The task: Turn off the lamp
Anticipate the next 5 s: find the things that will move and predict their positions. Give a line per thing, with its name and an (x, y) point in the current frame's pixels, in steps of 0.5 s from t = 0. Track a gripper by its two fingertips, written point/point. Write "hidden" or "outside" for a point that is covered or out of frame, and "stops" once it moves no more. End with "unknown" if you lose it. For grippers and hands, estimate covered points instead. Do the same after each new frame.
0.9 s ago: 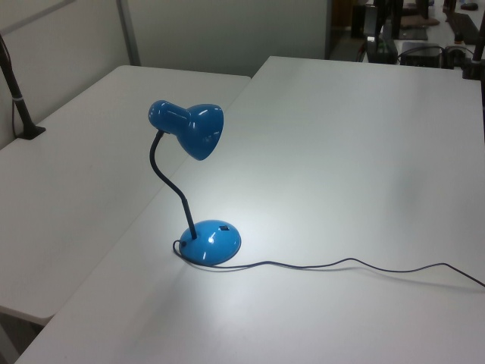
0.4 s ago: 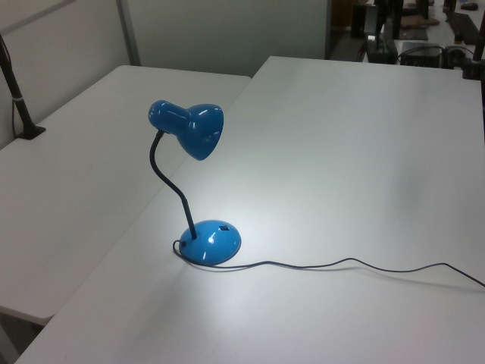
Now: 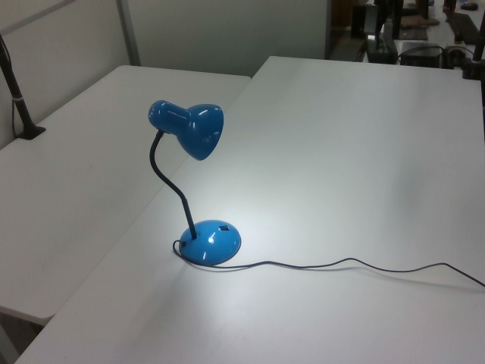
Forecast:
gripper: (388, 38)/(374, 50) (381, 50)/(375, 56) (359, 87)/(359, 87) (322, 119)/(322, 119) (284, 151)/(284, 151) (254, 178)/(255, 178) (237, 203)/(237, 204) (234, 214)/(234, 215) (229, 224)/(230, 225) (229, 228)/(230, 228) (225, 224)/(225, 224)

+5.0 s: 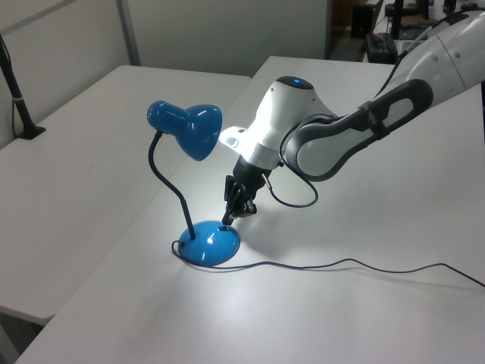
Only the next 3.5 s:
gripper: (225, 224)/(226, 225) (225, 226)/(225, 227) (224, 229)/(225, 230) (222, 228)/(222, 228) (222, 229)/(223, 230) (246, 227)/(247, 228) (301, 149)/(305, 157) (364, 78)/(361, 93)

